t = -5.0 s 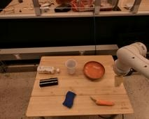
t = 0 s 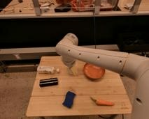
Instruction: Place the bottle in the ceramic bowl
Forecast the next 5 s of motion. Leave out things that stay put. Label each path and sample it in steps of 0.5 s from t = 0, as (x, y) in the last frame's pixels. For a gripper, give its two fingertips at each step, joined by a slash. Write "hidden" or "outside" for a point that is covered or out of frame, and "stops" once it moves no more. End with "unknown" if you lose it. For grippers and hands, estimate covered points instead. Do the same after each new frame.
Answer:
robot's right gripper: (74, 76)/(63, 64) (71, 77)/(59, 66) (69, 78)/(57, 68) (66, 79)/(53, 71) (64, 78)/(50, 72) (61, 78)/(47, 72) (59, 78)/(45, 72) (56, 78)/(43, 73) (55, 80)/(42, 74) (55, 81)/(43, 75) (56, 81)/(44, 75)

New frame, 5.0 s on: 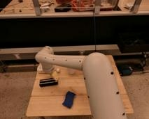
white plastic bottle: (48, 70) (48, 70) (48, 70) (49, 69) (49, 69) (49, 69) (49, 68) (50, 68) stops
robot's right gripper: (56, 81)/(44, 75) (56, 82)/(45, 75) (56, 82)/(45, 74) (55, 81)/(45, 74) (55, 81)/(45, 73) (55, 80)/(46, 72) (55, 81)/(46, 73) (55, 80)/(47, 73) (55, 79)/(48, 74) (56, 80)/(47, 72) (55, 80)/(47, 71)

